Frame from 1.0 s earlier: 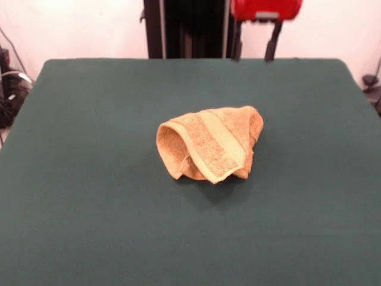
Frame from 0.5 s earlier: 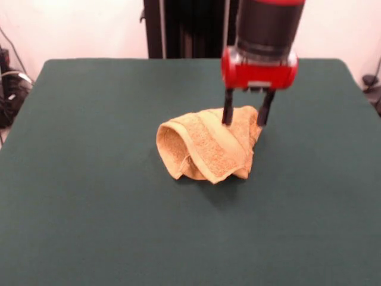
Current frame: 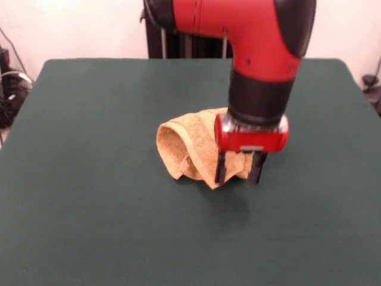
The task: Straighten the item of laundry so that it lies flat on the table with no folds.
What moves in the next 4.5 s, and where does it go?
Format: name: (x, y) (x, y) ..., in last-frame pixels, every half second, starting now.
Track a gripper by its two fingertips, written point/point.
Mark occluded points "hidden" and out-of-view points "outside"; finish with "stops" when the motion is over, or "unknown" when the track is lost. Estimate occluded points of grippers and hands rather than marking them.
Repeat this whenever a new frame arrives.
gripper: (251, 183)/(226, 182) (244, 207)/(220, 206) (245, 206)/(221, 206) (256, 200)/(232, 199) (264, 192)/(238, 192) (257, 188)/(231, 187) (238, 171)/(215, 170) (233, 174)/(210, 172) (211, 181)/(211, 181) (213, 181)/(213, 181)

